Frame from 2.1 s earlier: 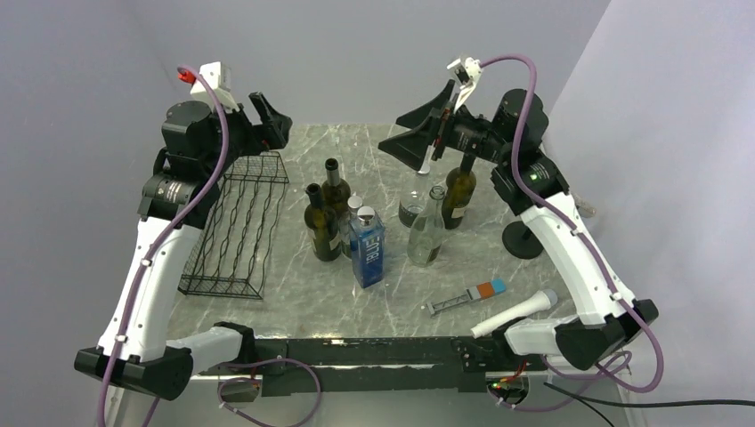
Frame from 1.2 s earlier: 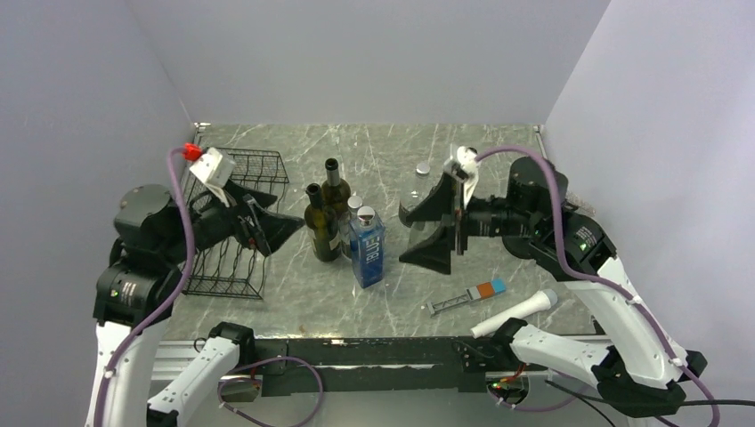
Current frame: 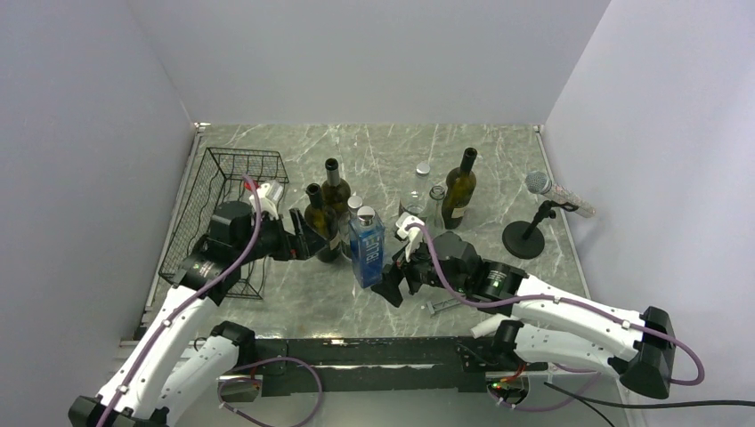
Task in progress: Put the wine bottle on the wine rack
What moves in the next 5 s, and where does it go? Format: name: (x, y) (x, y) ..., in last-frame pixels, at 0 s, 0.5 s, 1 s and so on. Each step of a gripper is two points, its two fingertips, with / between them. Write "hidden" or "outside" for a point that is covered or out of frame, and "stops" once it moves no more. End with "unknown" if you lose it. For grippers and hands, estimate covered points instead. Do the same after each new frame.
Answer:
blue square bottle: (367, 249) (367, 249) (367, 249) (367, 249) (367, 249) (367, 249) (366, 248) (363, 240) (360, 227) (361, 217) (361, 217)
dark wine bottle with cream label: (322, 225) (322, 225) (322, 225) (322, 225) (322, 225) (322, 225) (322, 224) (321, 217) (321, 202) (322, 190) (322, 190)
dark wine bottle with silver neck: (336, 198) (336, 198) (336, 198) (336, 198) (336, 198) (336, 198) (336, 197) (336, 192) (338, 178) (341, 168) (341, 168)
clear round bottle with silver cap: (355, 230) (355, 230) (355, 230) (355, 230) (355, 230) (355, 230) (355, 229) (354, 224) (354, 211) (354, 202) (354, 202)
robot's left gripper: (302, 242)/(327, 242) (318, 253)/(346, 255) (311, 253)/(340, 250) (306, 255)/(333, 250) (310, 255)/(335, 252) (307, 256)/(329, 251) (313, 255)/(332, 251) (315, 248)/(331, 245) (317, 232)/(332, 229) (321, 223)/(337, 219) (304, 216)/(329, 209)
robot's right gripper: (372, 286)/(392, 258) (371, 283)/(394, 259) (374, 279)/(397, 259) (373, 281)/(392, 266) (367, 281)/(388, 264) (363, 280)/(383, 266) (360, 279)/(379, 266) (355, 274)/(374, 261) (353, 259)/(372, 248) (352, 250)/(375, 239) (351, 244)/(379, 228)

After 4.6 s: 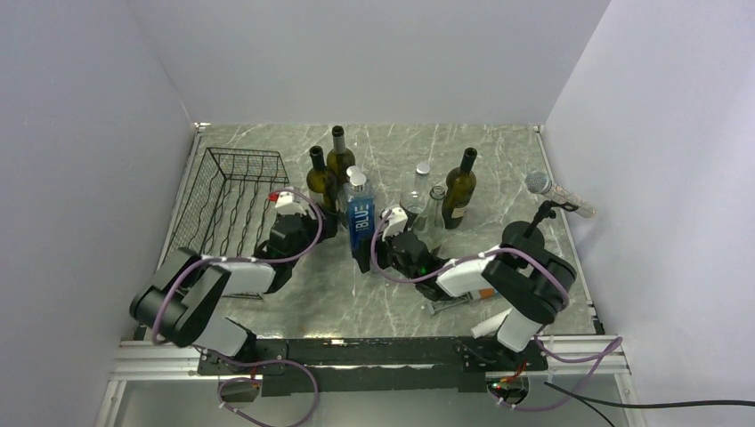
blue square bottle: (361, 217) (361, 217) (361, 217) (361, 217) (361, 217) (360, 217) (354, 244) (356, 257) (357, 258) (350, 258) (348, 247)
robot's left gripper: (316, 220)/(336, 215) (299, 218)/(325, 212) (279, 215)/(307, 204) (272, 218)/(302, 207) (270, 219)/(301, 207) (270, 222)/(301, 211) (294, 219)/(323, 223) (335, 236)/(346, 263) (356, 264)/(353, 294) (364, 274)/(357, 298) (359, 268)/(357, 293)
robot's right gripper: (353, 252)/(380, 240) (352, 240)/(381, 222) (346, 205)/(379, 188) (343, 212)/(377, 198) (344, 204)/(376, 193) (344, 201)/(370, 194) (339, 223)/(361, 209) (356, 239)/(370, 217) (357, 240)/(368, 217) (347, 235)/(357, 212) (355, 239)/(366, 205)

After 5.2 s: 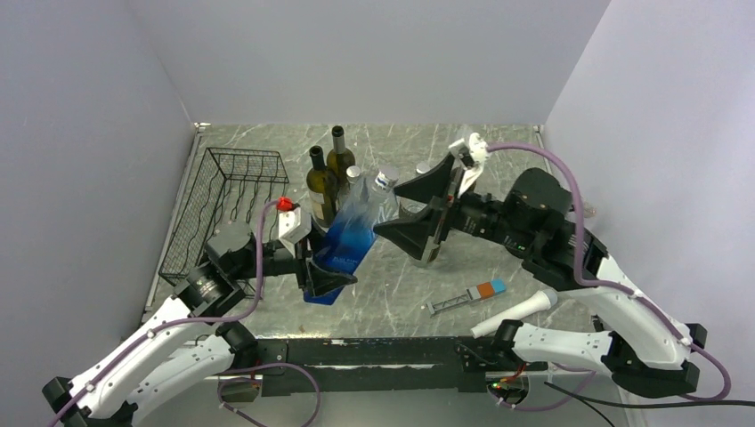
blue square bottle: (348, 239) (339, 233) (334, 239) (334, 244) (335, 251) (328, 256) (326, 255) (322, 258) (323, 255) (333, 244) (350, 229)
robot's left gripper: (352, 251)/(356, 276) (331, 247)/(342, 269) (322, 249)/(333, 271) (321, 253)/(331, 276) (320, 252)/(326, 278) (315, 254)/(318, 281) (314, 248)/(316, 276) (309, 251)/(312, 279) (306, 251)/(309, 280) (308, 222)/(319, 265) (302, 212)/(317, 255)
robot's right gripper: (374, 225)/(392, 190) (409, 215)/(431, 175) (396, 228)/(415, 184) (393, 241)/(409, 194) (386, 257)/(390, 207) (381, 260)/(375, 213) (380, 269)/(373, 225) (379, 265)/(373, 236) (375, 265)/(369, 236) (379, 260)/(381, 233) (392, 254)/(400, 229)

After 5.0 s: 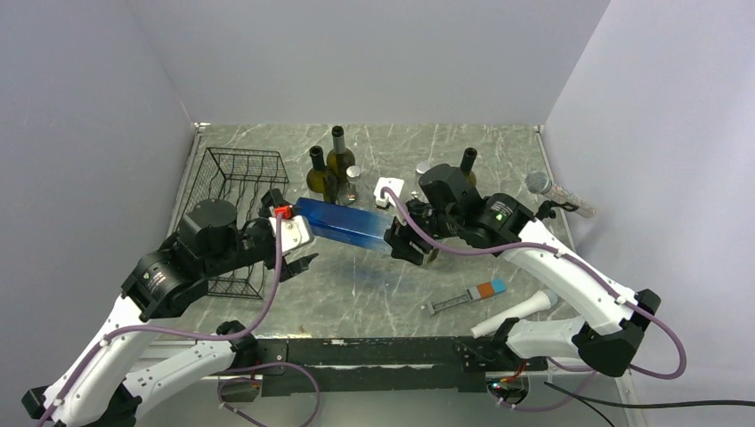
blue square bottle: (352, 228) (352, 230) (340, 238) (325, 257) (312, 277) (306, 286) (289, 284) (273, 281) (262, 280) (250, 278) (230, 277)
robot's left gripper: (301, 211)/(317, 253) (275, 185)/(308, 220) (241, 168)/(285, 177) (215, 169)/(260, 169) (213, 170)/(259, 170) (214, 172)/(260, 172) (216, 174)/(262, 175) (217, 178)/(262, 179) (195, 178)/(242, 178) stops
robot's right gripper: (392, 254)/(400, 229) (389, 261)/(400, 240) (374, 269)/(386, 253) (362, 282)/(373, 265) (349, 304)/(359, 286) (342, 310)/(351, 291) (326, 308)/(335, 290) (304, 306)/(314, 289) (293, 305)/(302, 288) (281, 304)/(291, 287) (263, 300)/(273, 284)

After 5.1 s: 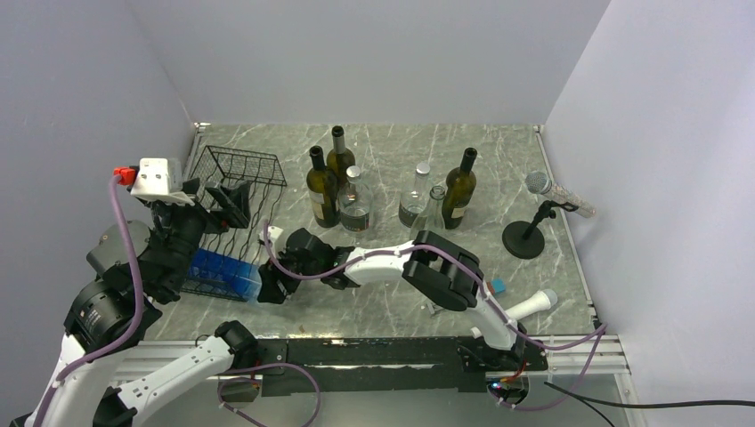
robot's left gripper: (200, 180)/(247, 181) (197, 182)/(244, 183) (192, 184)/(239, 185) (187, 183)/(234, 184) (187, 183)/(233, 184) (178, 189)/(221, 193) (219, 194)/(260, 199) (241, 203)/(280, 210) (259, 211)/(296, 220) (258, 210)/(295, 219) (253, 208)/(291, 216)
robot's right gripper: (258, 300)/(268, 284) (251, 301)/(262, 285) (246, 297)/(261, 276) (249, 294)/(266, 268) (249, 277)/(267, 249) (309, 214)/(337, 194) (358, 184)/(380, 176) (350, 191)/(368, 183) (350, 186)/(361, 181) (355, 184)/(367, 179) (351, 174)/(379, 162)

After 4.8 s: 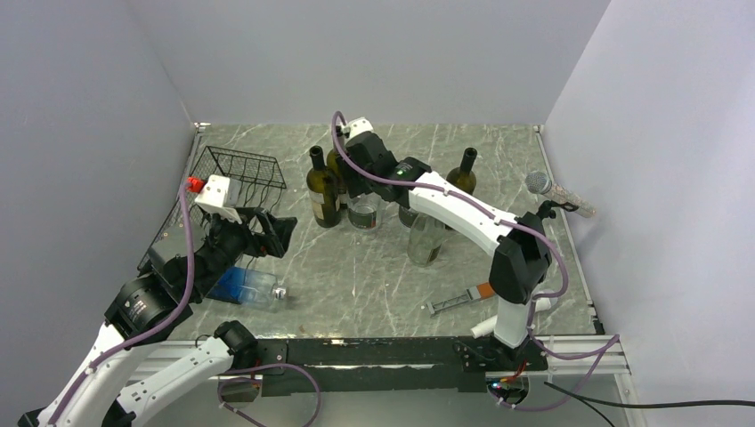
dark wine bottle with cream label: (322, 190) (322, 190) (322, 190) (322, 190) (319, 193) (322, 204) (333, 200) (344, 218) (343, 223) (339, 219) (332, 202)
robot's left gripper: (257, 210)/(294, 218) (241, 203)/(281, 208) (238, 203)/(279, 207) (244, 210)/(284, 213) (251, 212)/(289, 216) (261, 213)/(298, 219) (286, 219)/(318, 231) (312, 226)/(338, 247) (331, 237)/(351, 262) (334, 238)/(350, 263) (302, 194)/(324, 225)
robot's right gripper: (353, 183)/(375, 174) (331, 163)/(358, 145) (303, 174)/(324, 158) (299, 167)/(316, 155) (306, 165)/(314, 159) (309, 173)/(318, 167) (324, 165)/(333, 157) (334, 183)/(342, 175) (334, 190)/(341, 182) (334, 190)/(342, 181) (361, 175)/(387, 148)

